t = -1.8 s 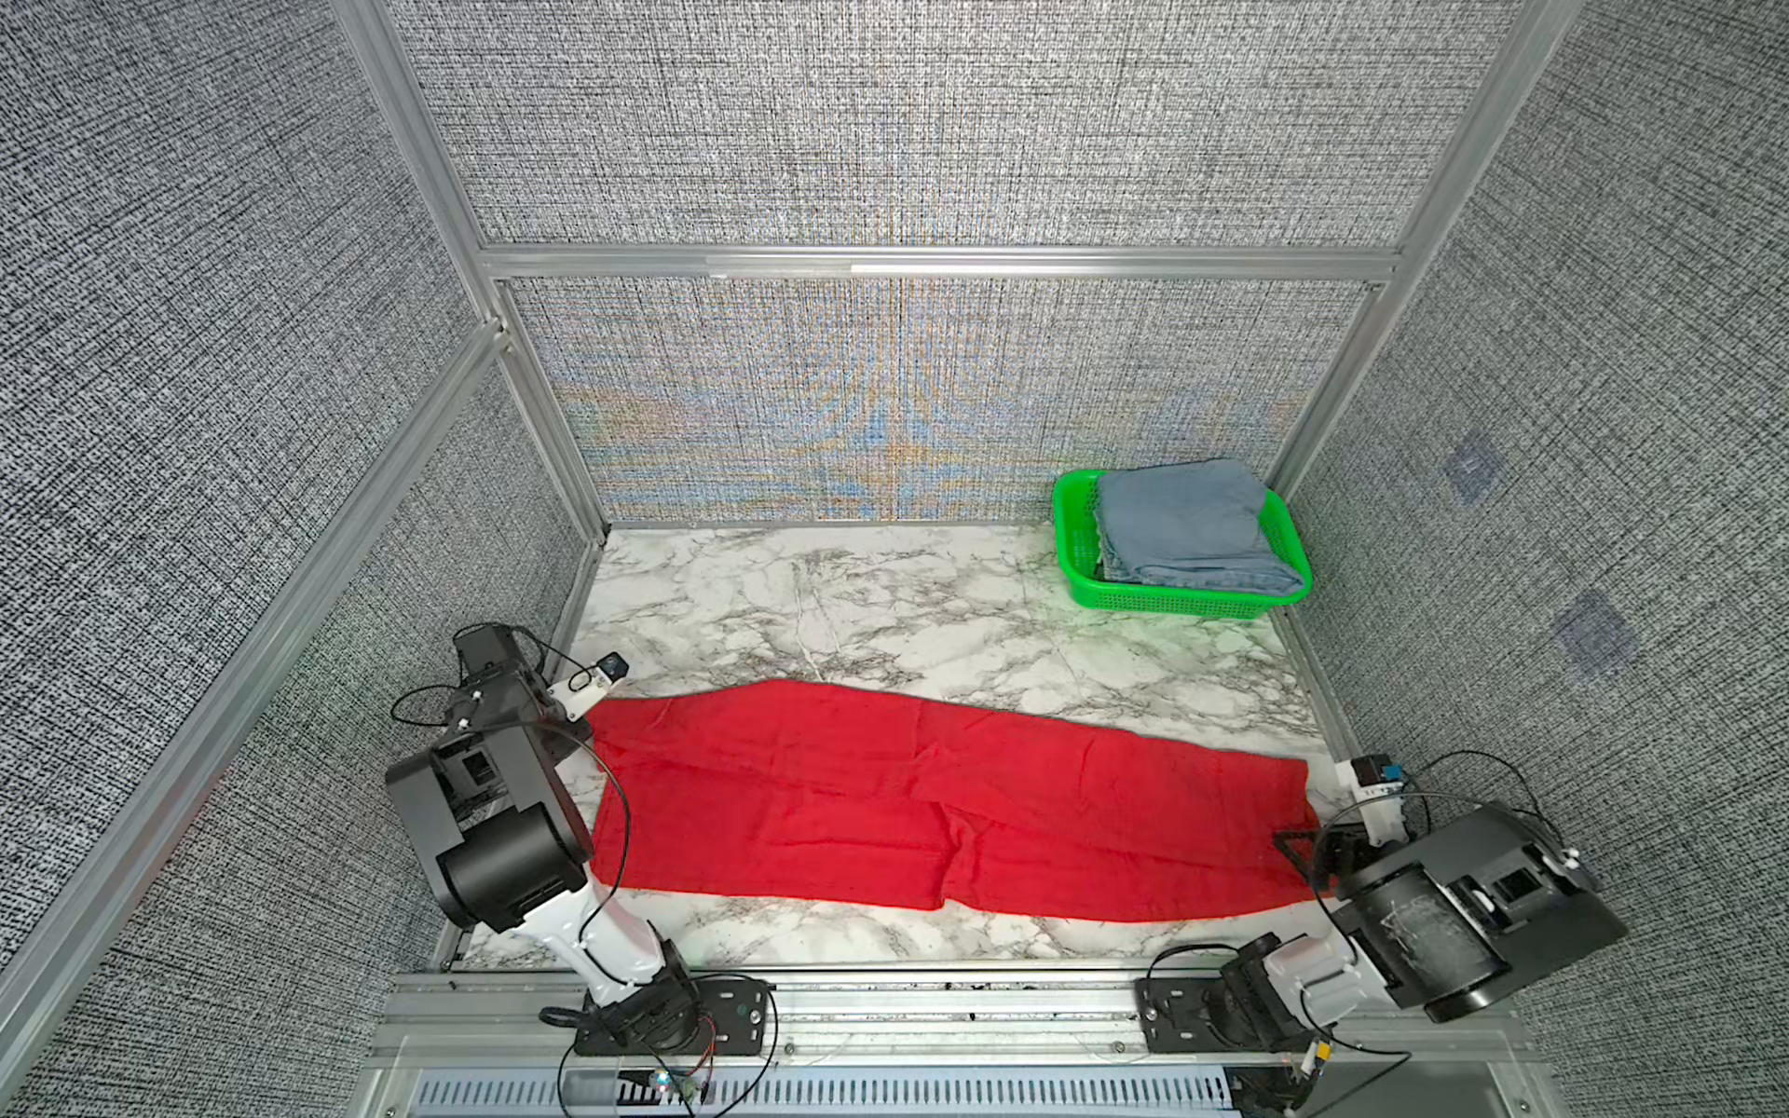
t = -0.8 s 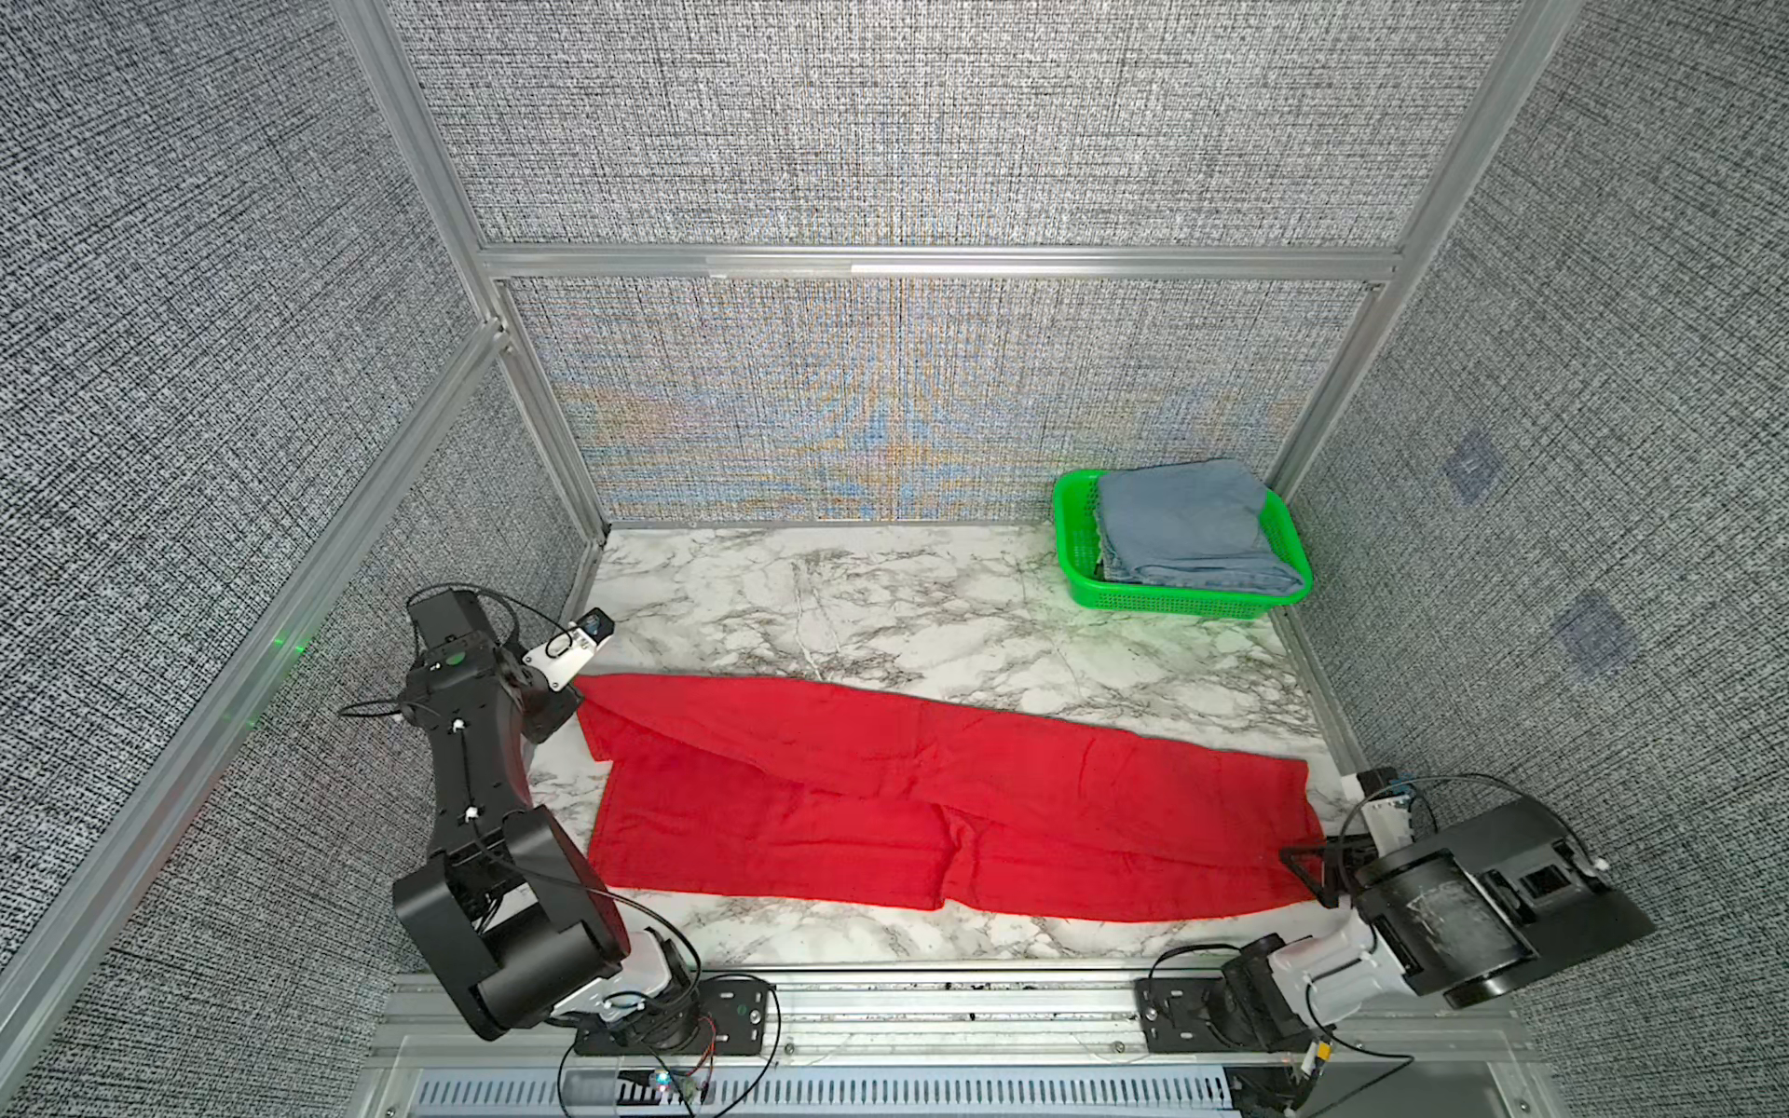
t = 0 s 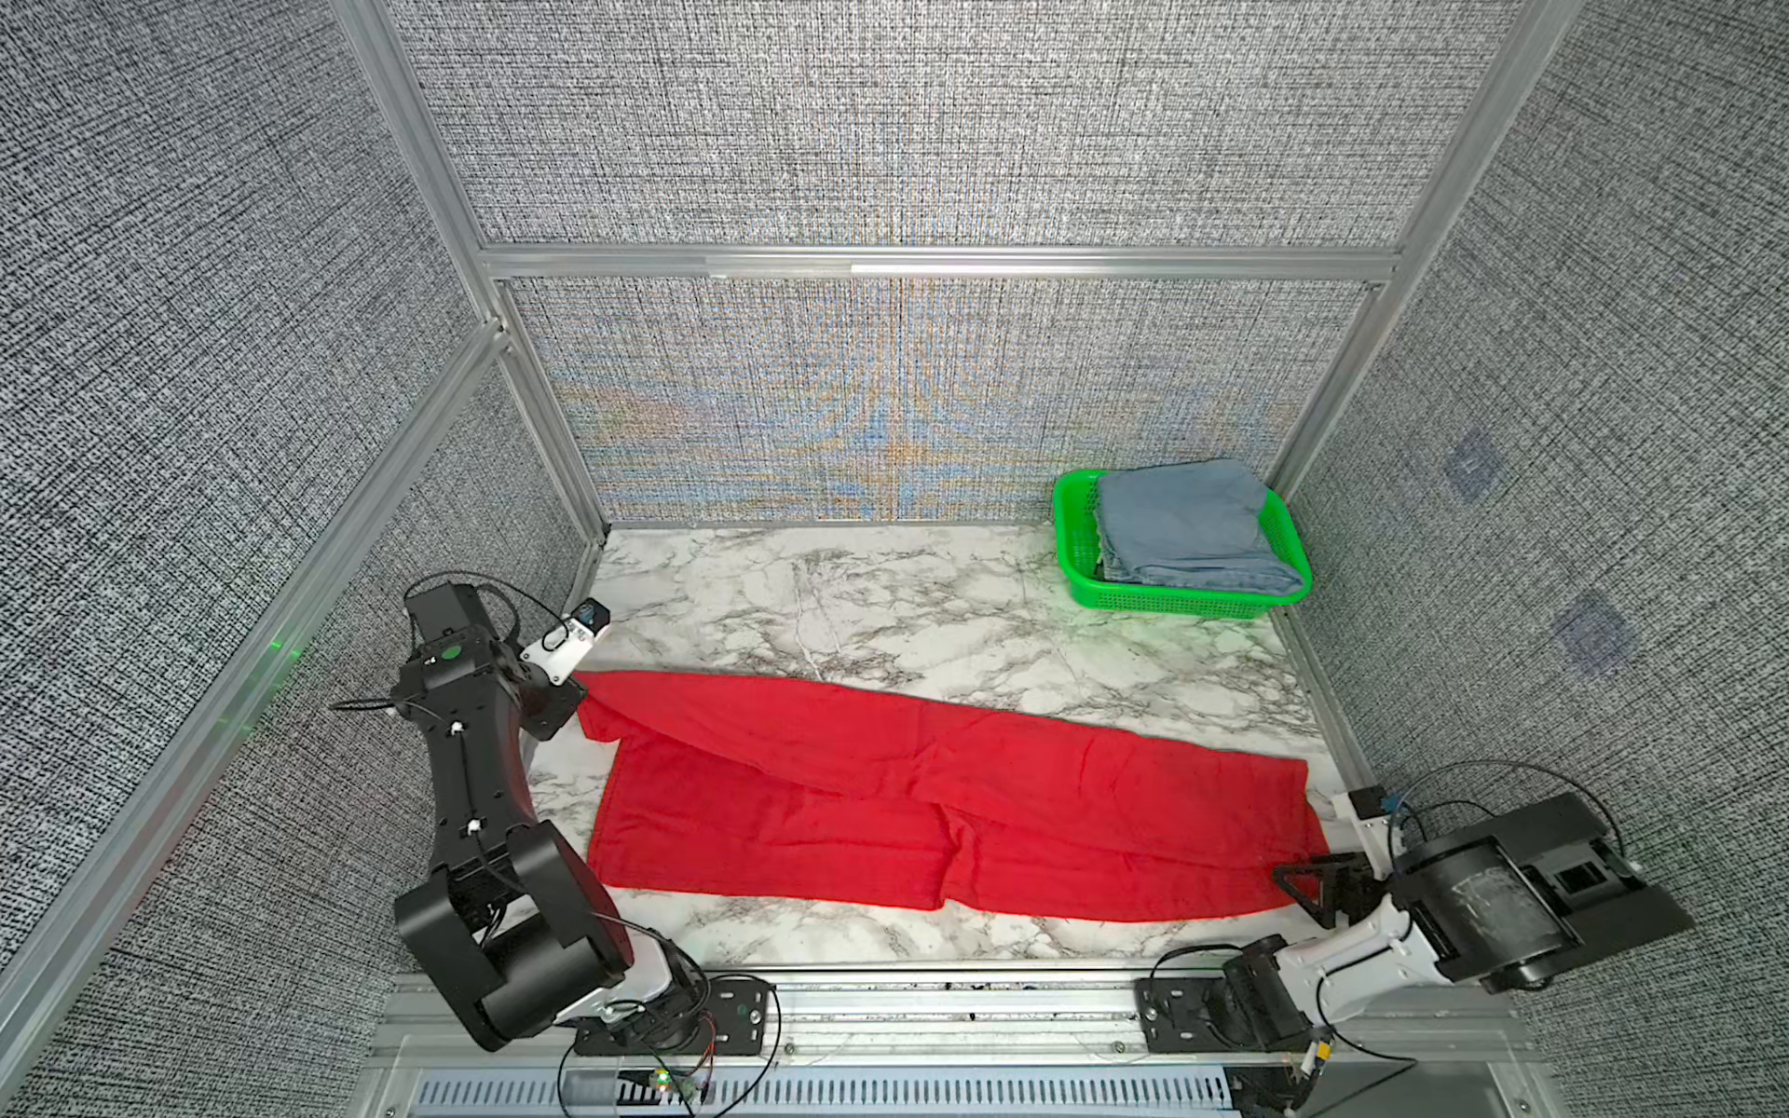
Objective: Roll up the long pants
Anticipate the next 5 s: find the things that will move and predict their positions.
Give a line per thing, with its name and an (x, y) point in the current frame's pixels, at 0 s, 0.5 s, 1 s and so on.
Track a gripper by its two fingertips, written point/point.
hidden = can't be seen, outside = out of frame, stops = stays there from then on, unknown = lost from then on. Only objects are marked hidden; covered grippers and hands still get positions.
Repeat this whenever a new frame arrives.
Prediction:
red long pants: (922, 799) (922, 801) (922, 802) (922, 802) (924, 802) (934, 811) (950, 823) (963, 830) stops
robot's left gripper: (561, 689)/(565, 692) (560, 699)/(564, 703) (558, 701)/(562, 704) (559, 705)/(564, 708) (555, 704)/(560, 707) (542, 700)/(547, 703) (517, 703)/(522, 706) (530, 743)/(534, 746) (534, 768)/(539, 770) (539, 780)/(544, 782) (534, 796)/(551, 805)
robot's right gripper: (1273, 874)/(1310, 863) (1280, 876)/(1308, 869) (1284, 874)/(1306, 867) (1286, 869)/(1297, 865) (1305, 862)/(1307, 861) (1354, 857)/(1355, 857) (1396, 851)/(1397, 851) (1405, 875)/(1407, 876) (1399, 911)/(1401, 911) (1412, 940)/(1413, 941) (1400, 952)/(1423, 960)

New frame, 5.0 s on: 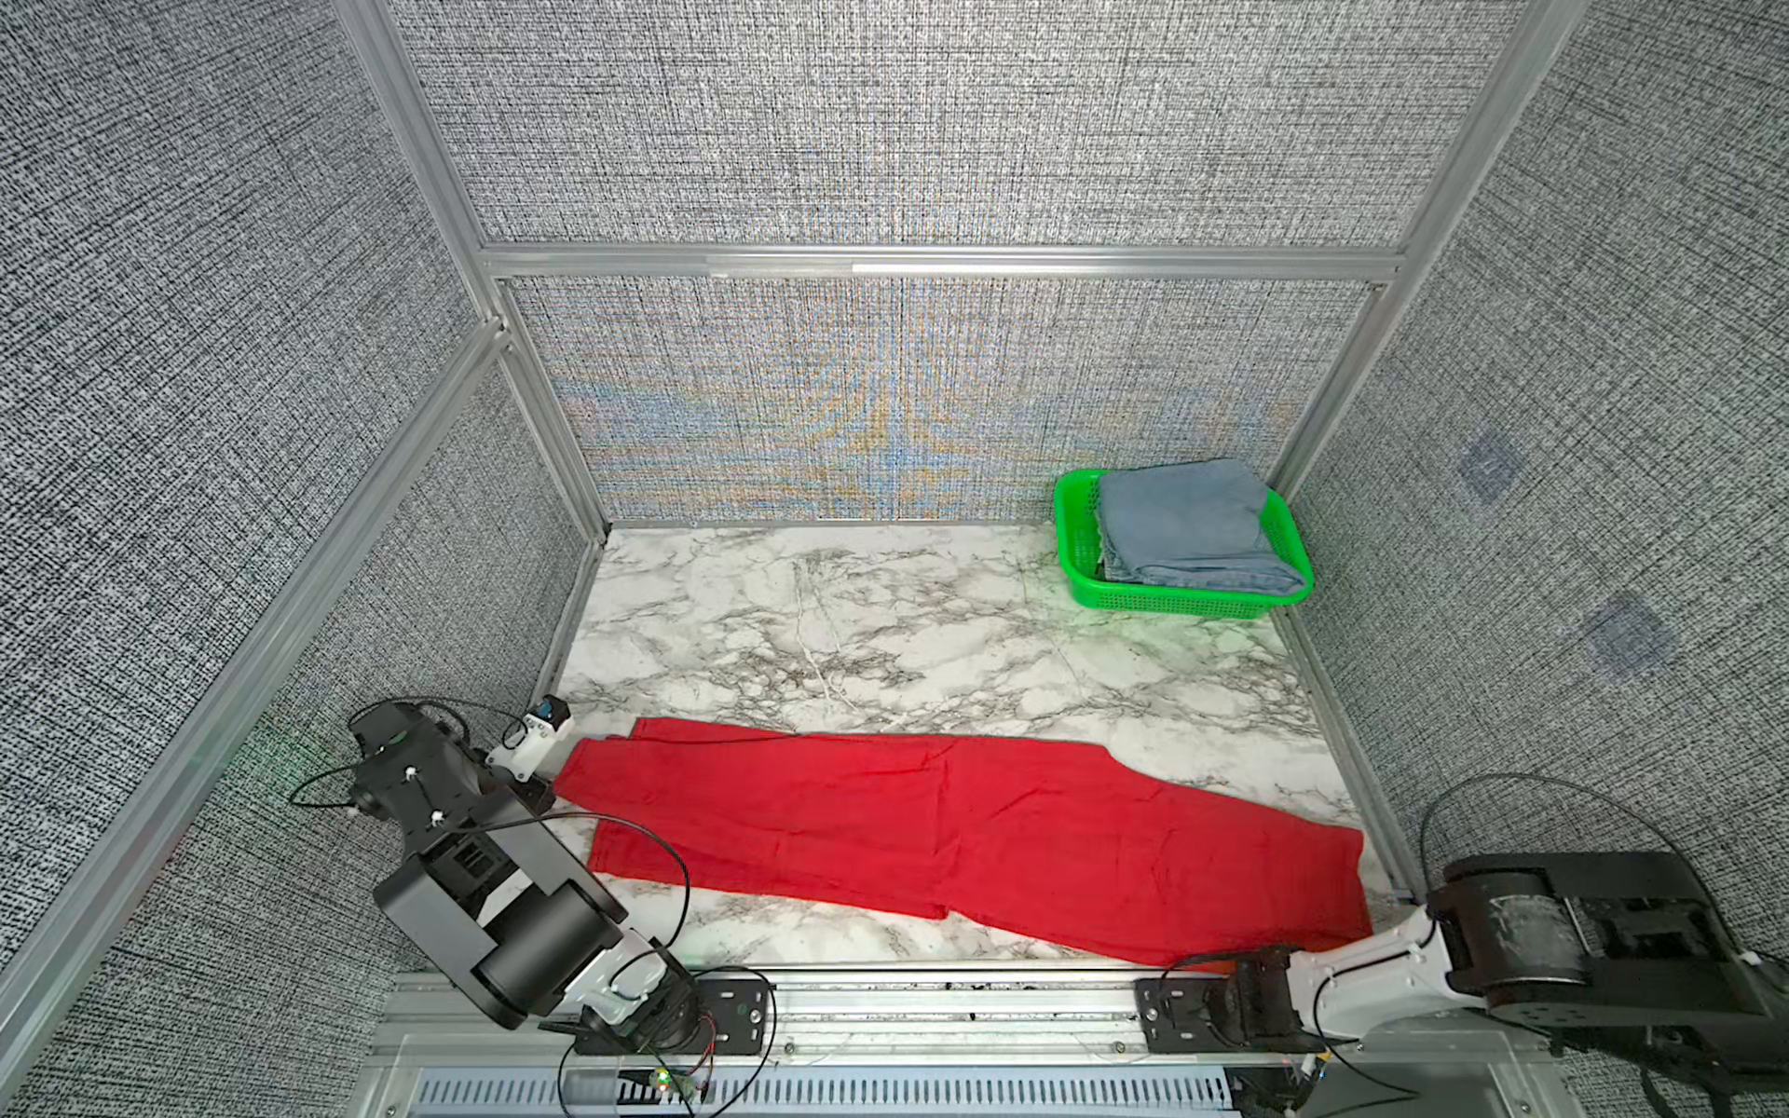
red long pants: (962, 838) (962, 838) (962, 838) (962, 838) (962, 838) (961, 838) (951, 831) (942, 805) (937, 773) (946, 760) (953, 757)
robot's left gripper: (531, 794)/(551, 805) (496, 739)/(556, 765) (524, 725)/(577, 744) (560, 747)/(606, 771) (574, 782)/(612, 808) (596, 799)/(600, 801) (593, 793)/(597, 795) (574, 751)/(579, 754) (571, 714)/(576, 716) (552, 690)/(584, 706) (557, 709)/(589, 724)
robot's right gripper: (1399, 952)/(1424, 961) (1386, 934)/(1422, 940) (1354, 890)/(1390, 888) (1306, 855)/(1338, 850) (1288, 870)/(1318, 866) (1275, 864)/(1303, 862) (1264, 854)/(1291, 851) (1245, 839)/(1271, 836) (1231, 801)/(1256, 801) (1245, 786)/(1273, 784) (1266, 784)/(1300, 780)

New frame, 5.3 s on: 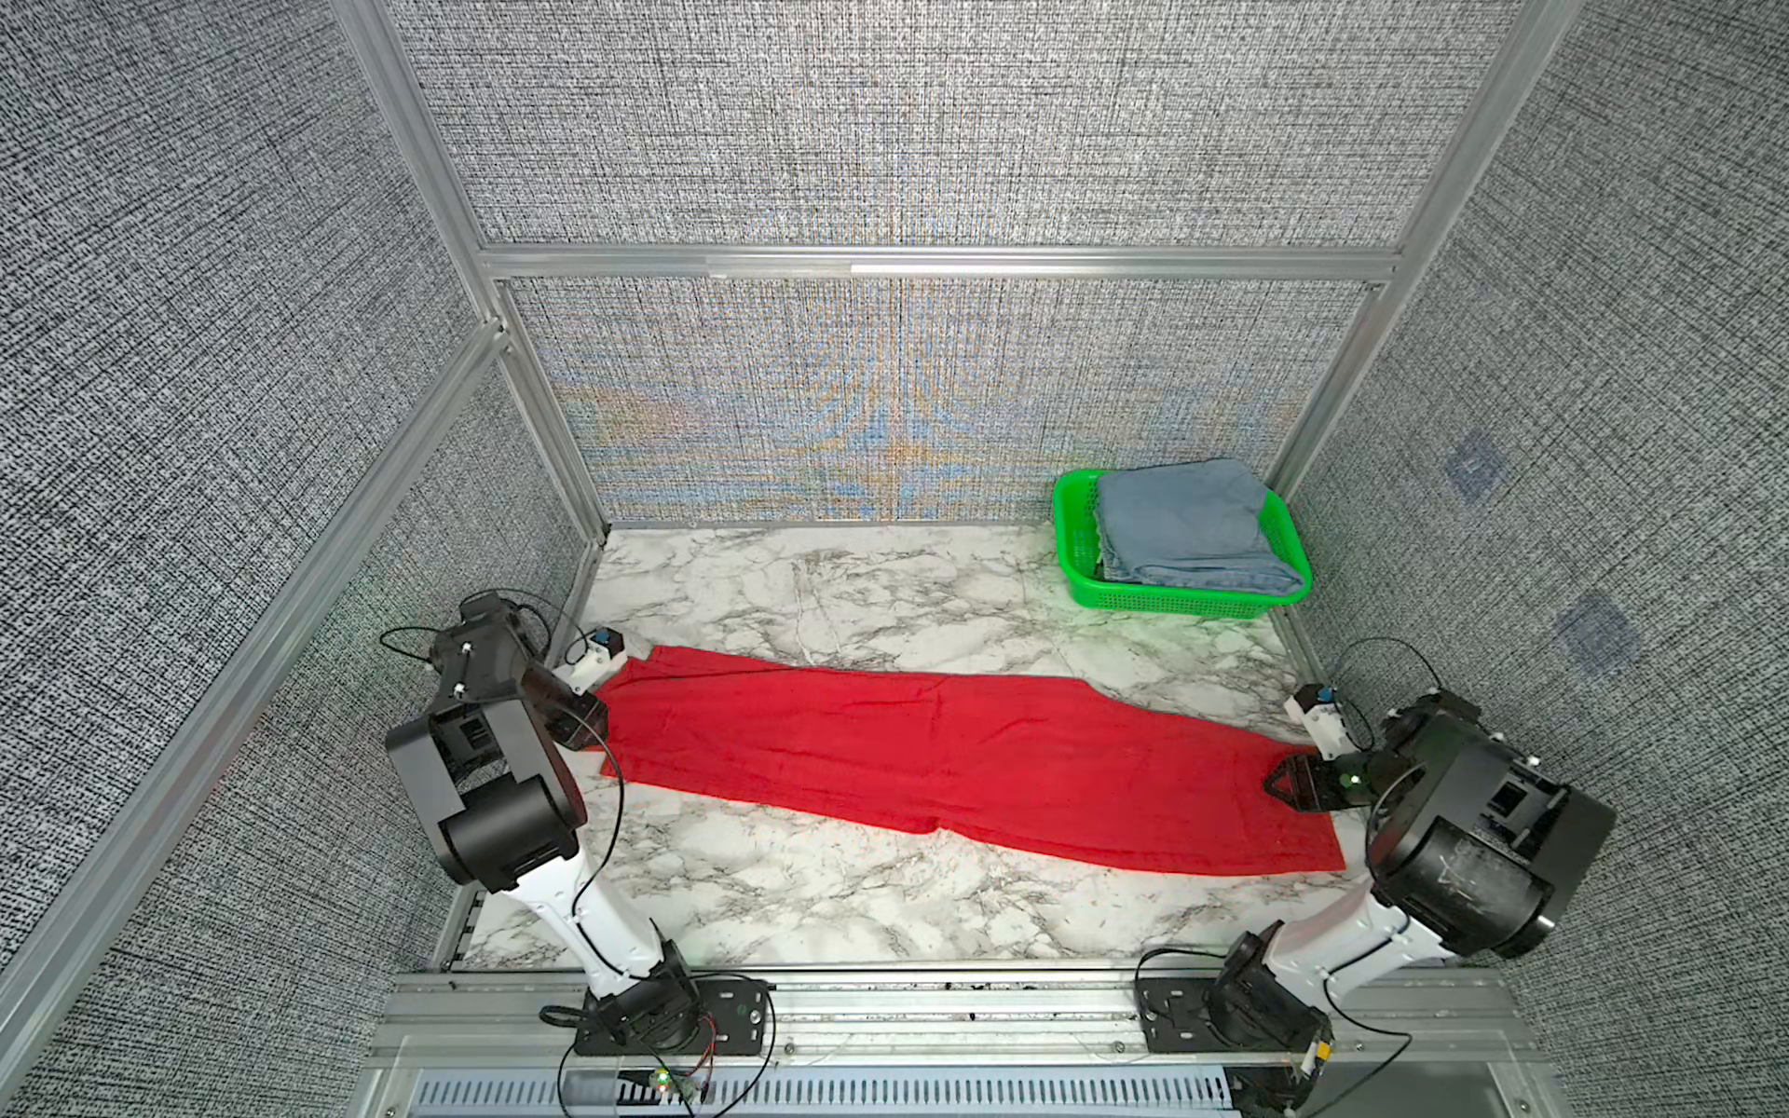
robot's left gripper: (578, 726)/(604, 740) (588, 767)/(606, 776) (591, 761)/(610, 768) (603, 759)/(621, 765) (610, 762)/(615, 763) (568, 757)/(572, 758) (539, 758)/(552, 760) (507, 730)/(540, 735) (567, 749)/(594, 755) (562, 744)/(588, 748) (578, 751)/(582, 751)

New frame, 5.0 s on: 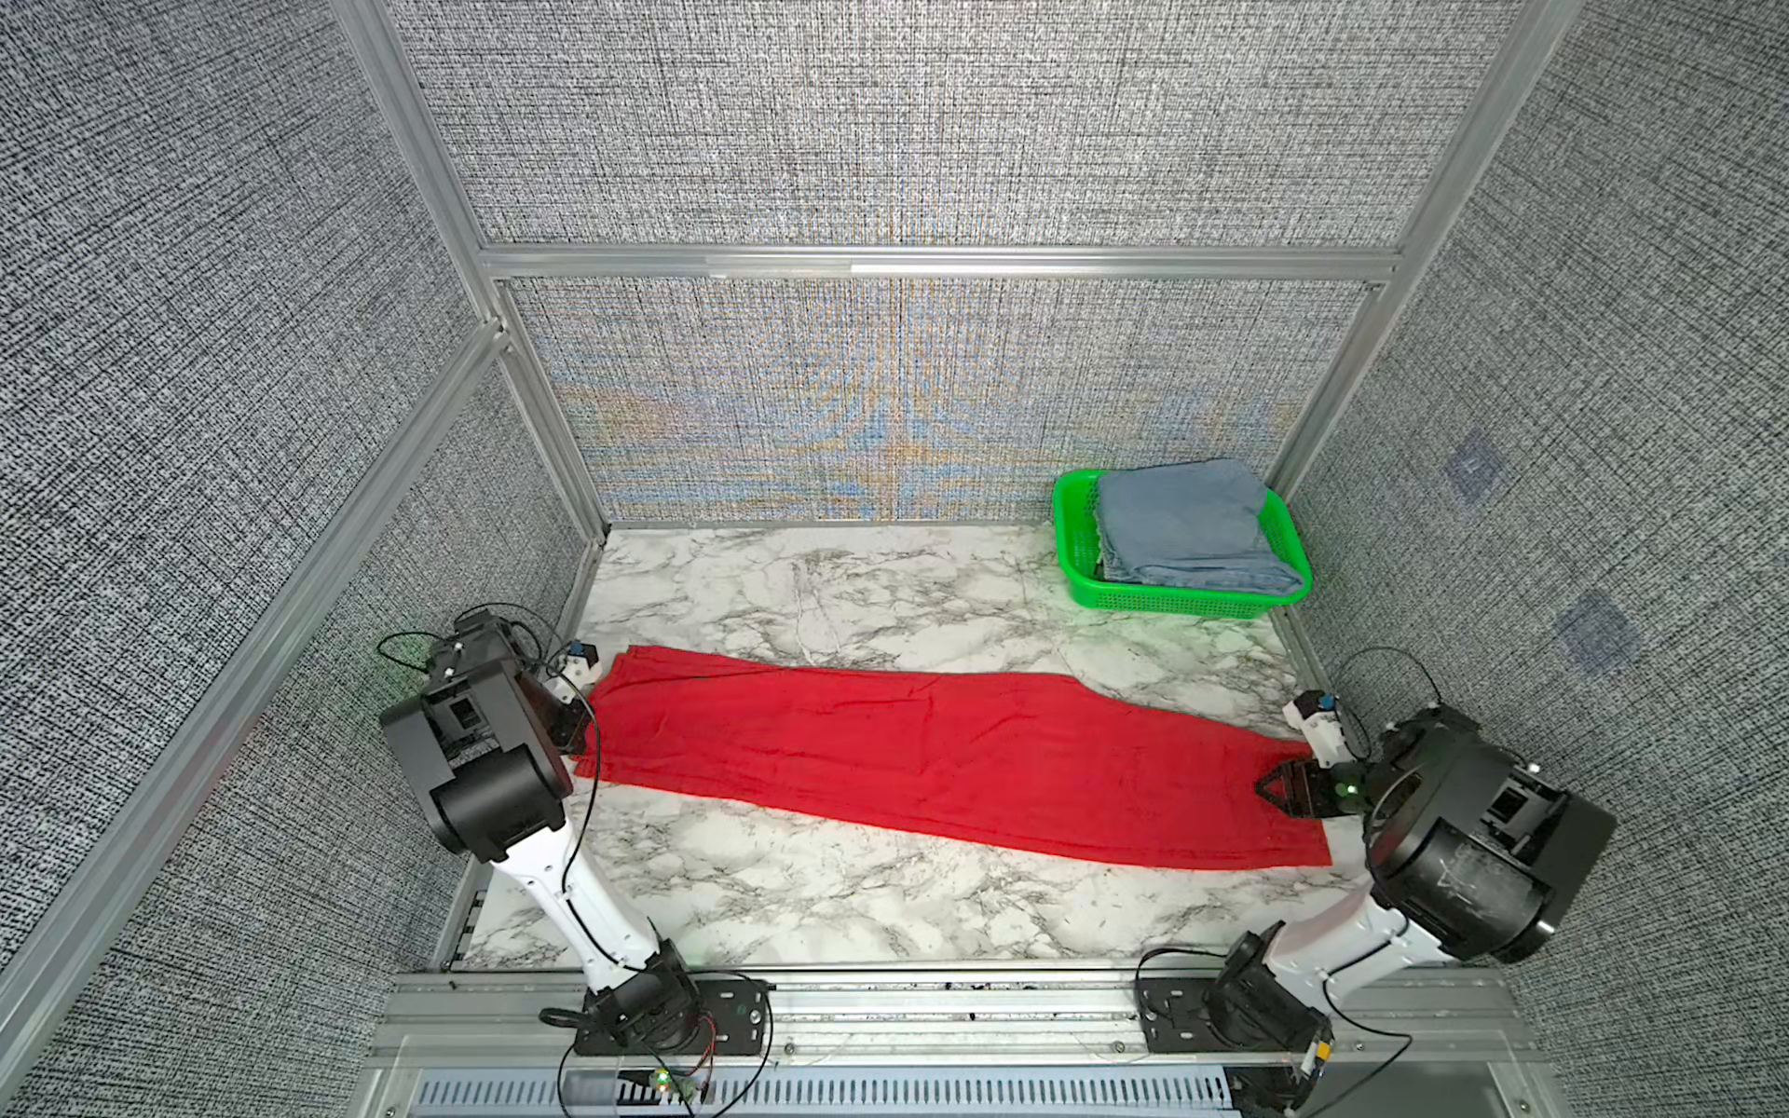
robot's left gripper: (577, 749)/(581, 750) (572, 733)/(576, 734) (574, 769)/(578, 770) (531, 768)/(571, 775) (513, 717)/(581, 727) (565, 684)/(614, 691) (588, 694)/(629, 701) (596, 671)/(623, 676) (606, 676)/(622, 679) (613, 671)/(617, 672) (609, 650)/(612, 650)

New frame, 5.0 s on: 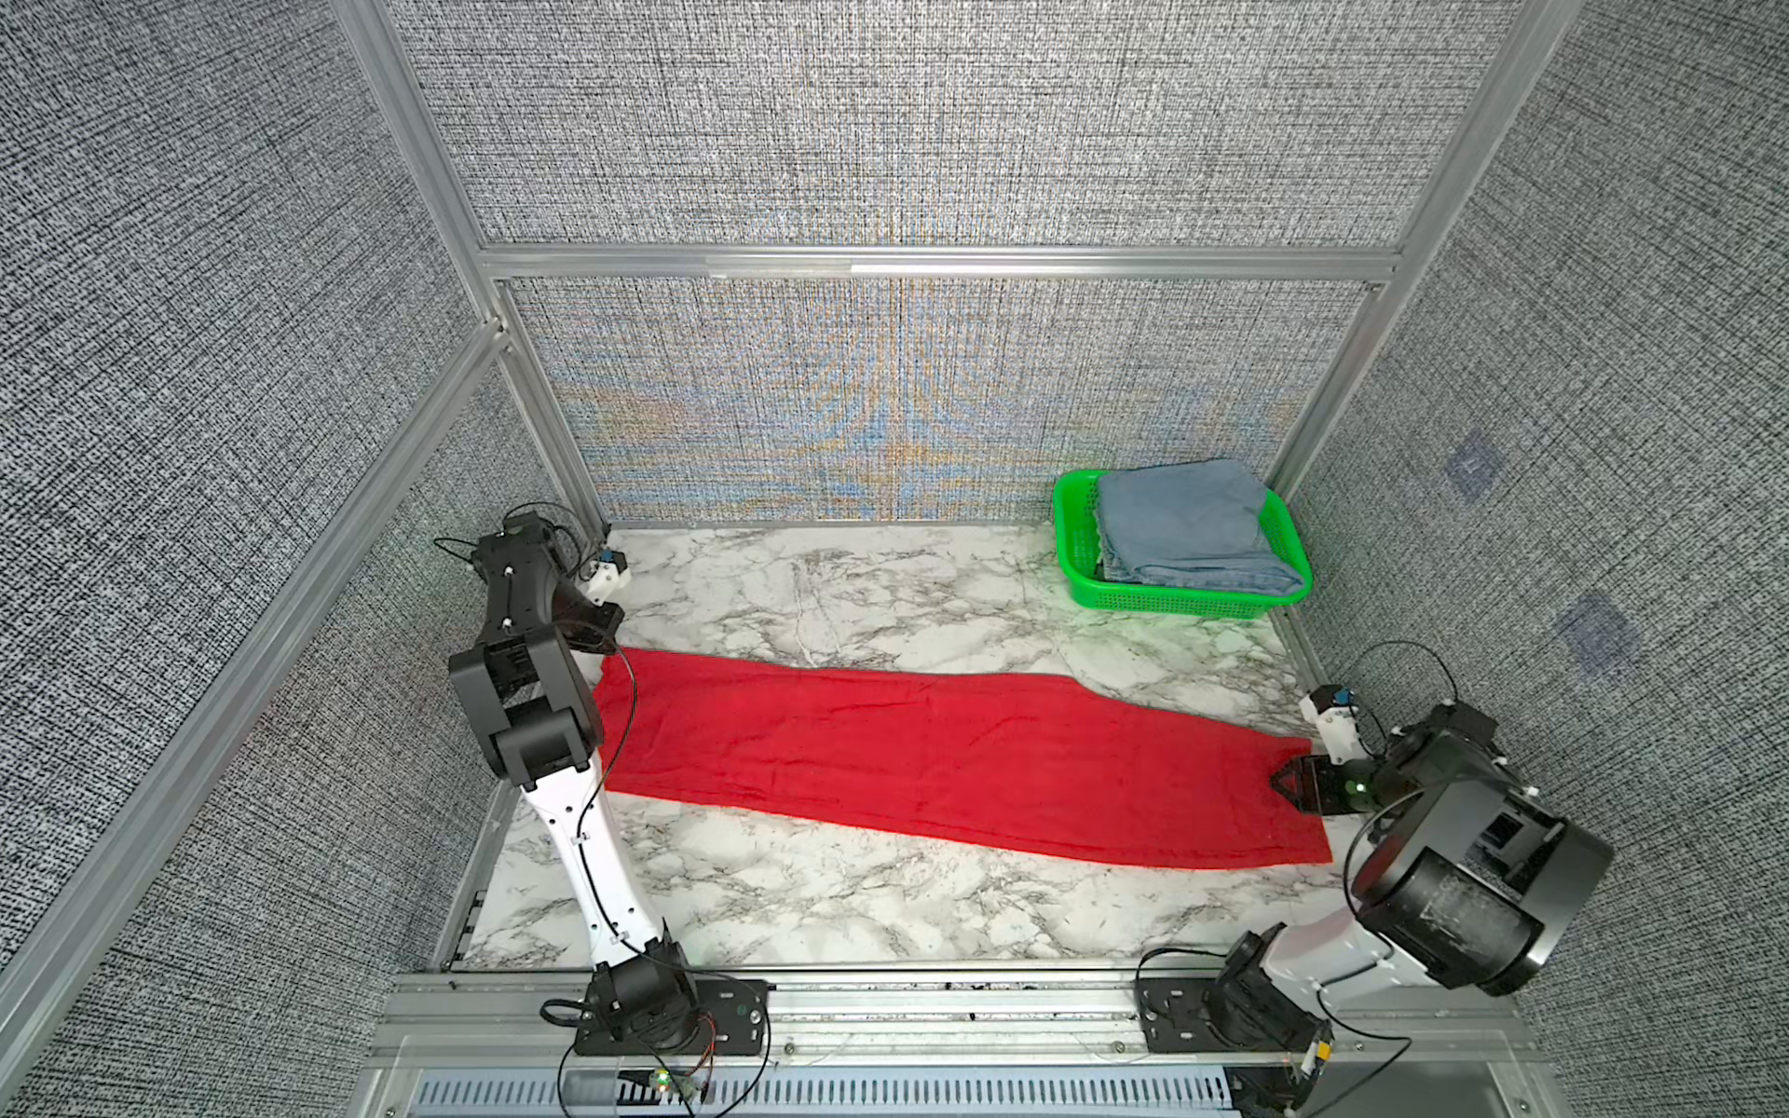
robot's left gripper: (608, 650)/(612, 650) (580, 652)/(634, 661) (594, 715)/(648, 724) (596, 720)/(650, 730) (610, 734)/(644, 740) (623, 730)/(625, 730) (622, 715)/(625, 715) (608, 706)/(632, 709) (602, 702)/(626, 706) (603, 704)/(626, 708) (592, 715)/(617, 718)
robot's right gripper: (1272, 780)/(1308, 778) (1273, 779)/(1310, 776) (1282, 776)/(1322, 774) (1284, 763)/(1328, 760) (1278, 761)/(1310, 757) (1293, 772)/(1296, 771) (1299, 789)/(1302, 788) (1302, 776)/(1305, 775) (1305, 770)/(1308, 769) (1308, 753)/(1314, 751) (1293, 732)/(1332, 721)

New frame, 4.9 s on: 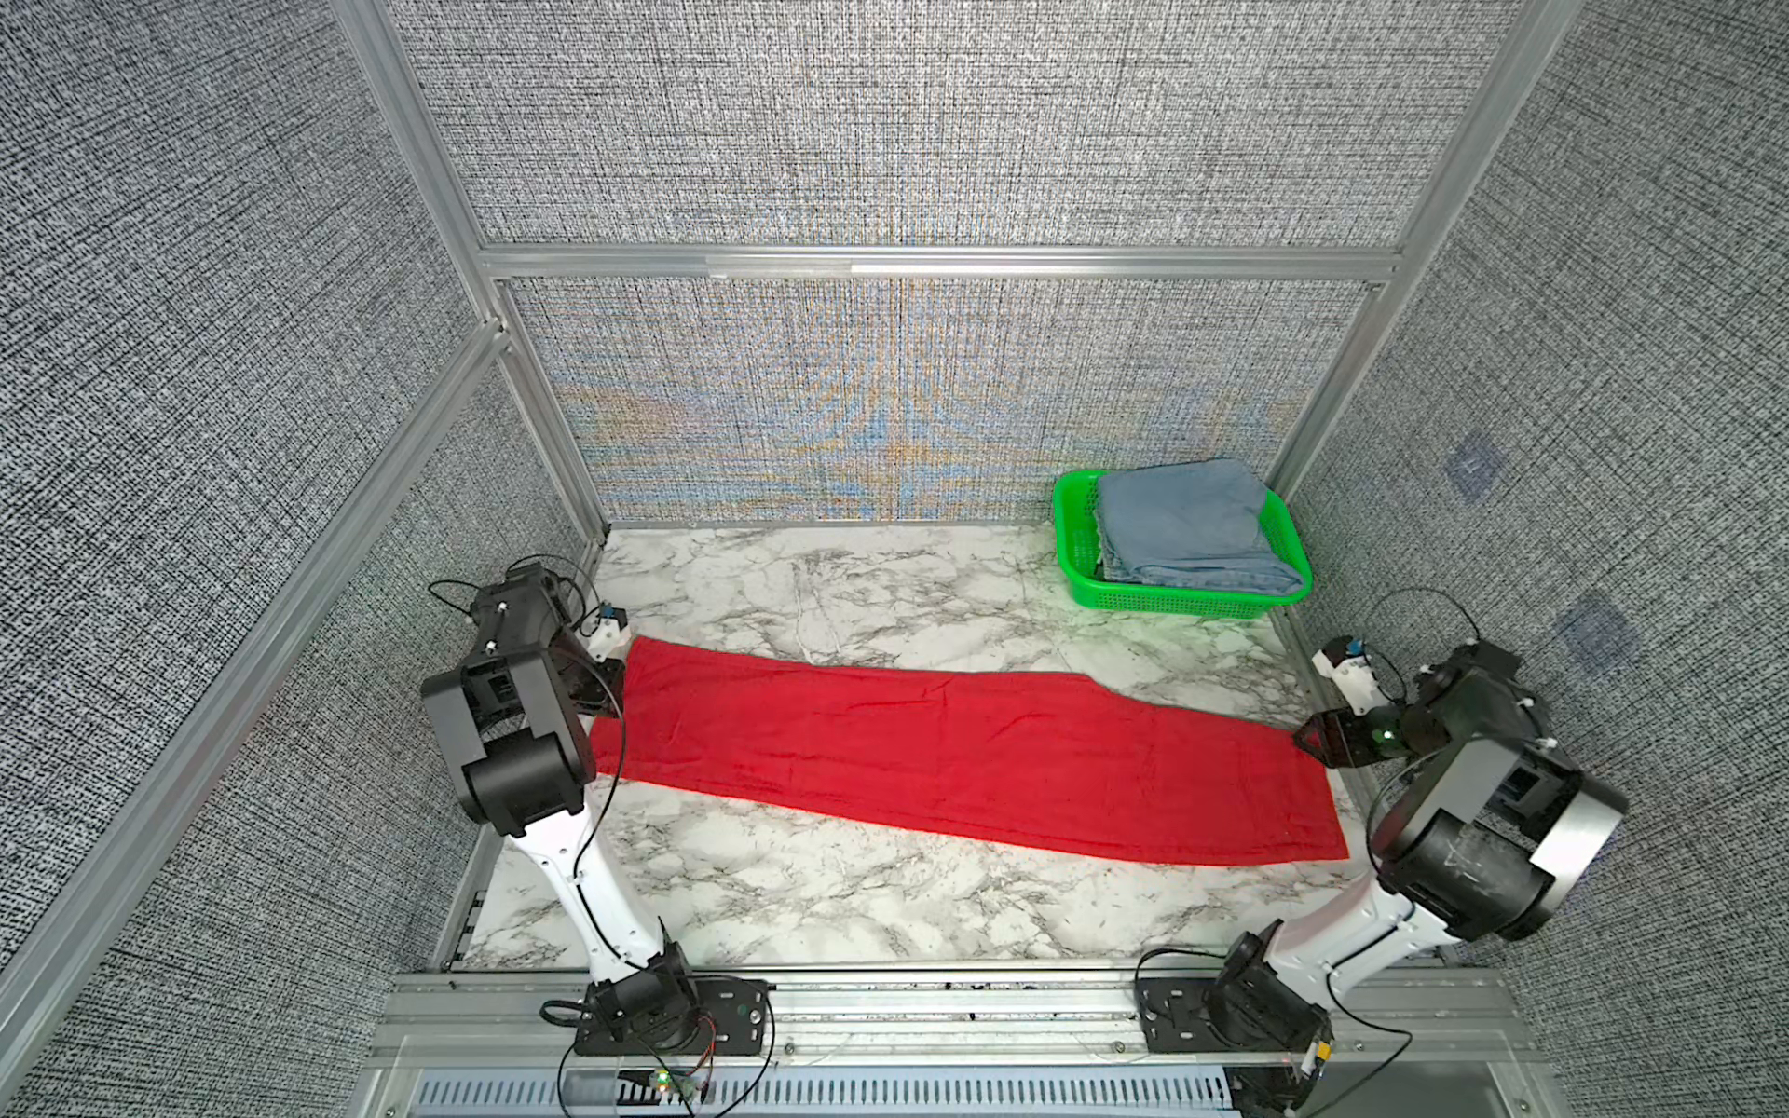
red long pants: (953, 752) (953, 752) (953, 752) (953, 752) (953, 752) (953, 750) (932, 746) (899, 742) (870, 738) (884, 740) (889, 741)
robot's left gripper: (595, 712)/(620, 715) (593, 739)/(620, 739) (592, 744)/(618, 743) (605, 754)/(616, 754) (614, 758)/(619, 758) (599, 667)/(605, 667) (565, 600)/(572, 601) (497, 611)/(505, 611) (565, 609)/(572, 609) (633, 615)/(638, 616) (584, 658)/(590, 658)
robot's right gripper: (1295, 739)/(1334, 730) (1240, 695)/(1276, 677) (1225, 701)/(1259, 683) (1227, 697)/(1263, 679) (1225, 698)/(1261, 681) (1201, 698)/(1235, 678) (1185, 699)/(1217, 678) (1179, 705)/(1210, 685) (1165, 706)/(1194, 684) (1157, 706)/(1186, 684) (1158, 738)/(1186, 715)

